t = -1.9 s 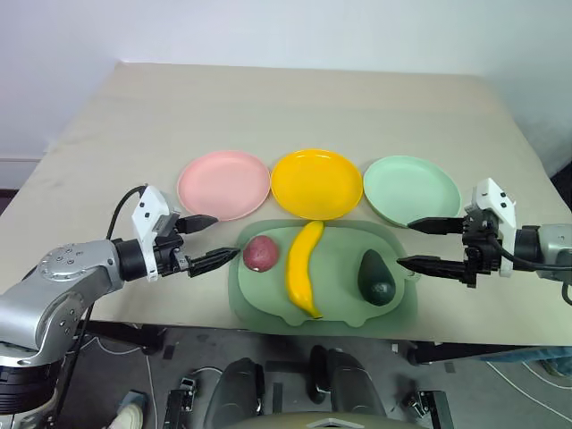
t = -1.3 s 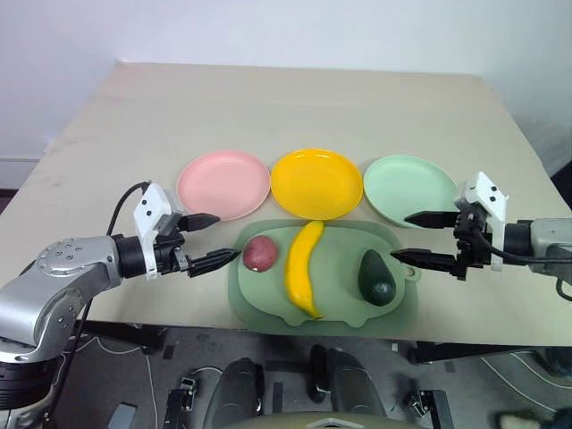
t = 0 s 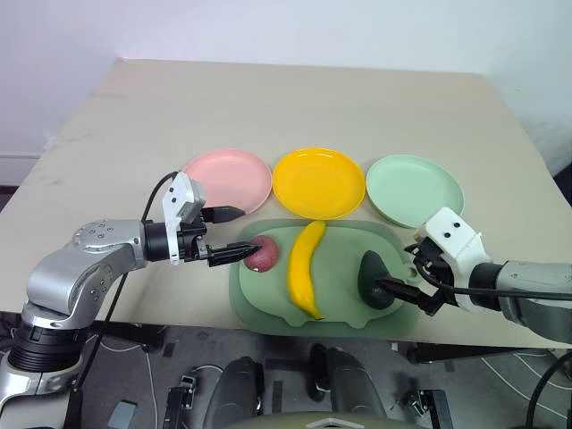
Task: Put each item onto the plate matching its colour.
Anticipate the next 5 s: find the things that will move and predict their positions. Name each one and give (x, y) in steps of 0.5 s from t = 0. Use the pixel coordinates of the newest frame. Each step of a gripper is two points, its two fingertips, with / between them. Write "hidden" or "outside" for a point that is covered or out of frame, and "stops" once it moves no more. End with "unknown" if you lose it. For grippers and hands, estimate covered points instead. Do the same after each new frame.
dark green avocado: (376, 279) (365, 285) (366, 283) (365, 282) (361, 278) (381, 237) (407, 187) (406, 186) hidden hidden hidden
left gripper: (246, 212)/(262, 246) (247, 212)/(263, 246) (247, 213)/(263, 247) (245, 215)/(261, 249) (243, 215)/(259, 249) (236, 204)/(254, 237) (229, 190)/(249, 223) (223, 193)/(244, 227) (209, 187)/(232, 218) (208, 195)/(230, 226) (209, 208)/(231, 240)
right gripper: (403, 249)/(374, 282) (395, 268)/(366, 298) (383, 270)/(355, 298) (374, 270)/(349, 295) (365, 266)/(345, 288) (380, 224)/(365, 246) (402, 173)/(391, 196) (406, 172)/(390, 189) (350, 180)/(363, 219) (312, 199)/(338, 235) (284, 219)/(315, 246)

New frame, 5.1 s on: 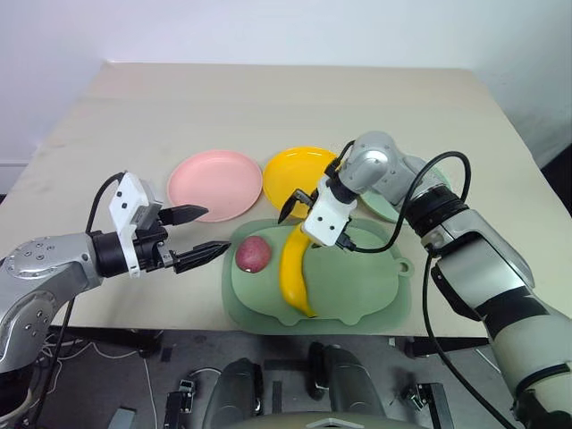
yellow banana: (295, 267) (300, 270) (307, 274) (282, 194) (293, 177) (307, 179) (313, 180) stops
round reddish passion fruit: (253, 254) (253, 254) (253, 254) (253, 254) (253, 254) (253, 254) (256, 254) (258, 253) (258, 253) (261, 255) (248, 210)
left gripper: (209, 210)/(231, 243) (210, 211)/(233, 244) (211, 214)/(234, 248) (212, 208)/(235, 243) (210, 203)/(233, 238) (202, 205)/(226, 239) (214, 215)/(223, 256) (243, 236)/(240, 274) (255, 237)/(253, 277) (260, 237)/(265, 273) (240, 197)/(255, 227)
right gripper: (278, 223)/(311, 248) (285, 231)/(312, 249) (296, 239)/(316, 249) (290, 166)/(305, 183) (305, 151)/(317, 174) (314, 136)/(325, 173) (312, 131)/(316, 176) (340, 208)/(345, 257) (338, 241)/(341, 291) (337, 240)/(338, 289) (336, 239)/(336, 288)

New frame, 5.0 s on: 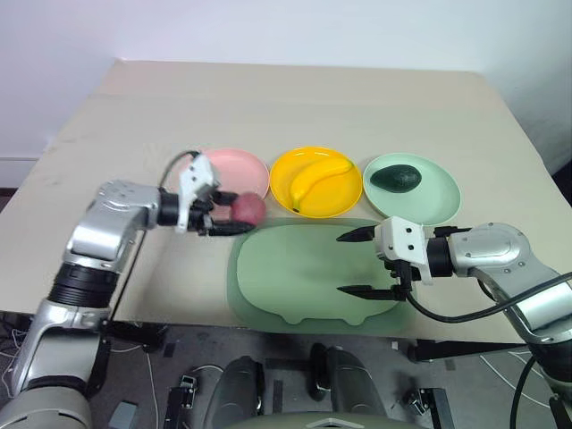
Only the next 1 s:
round reddish passion fruit: (248, 210) (228, 192) (243, 189)
left gripper: (240, 197)/(255, 227) (212, 185)/(231, 210) (186, 162)/(214, 185)
right gripper: (336, 239)/(336, 288) (329, 233)/(330, 283) (358, 206)/(352, 251)

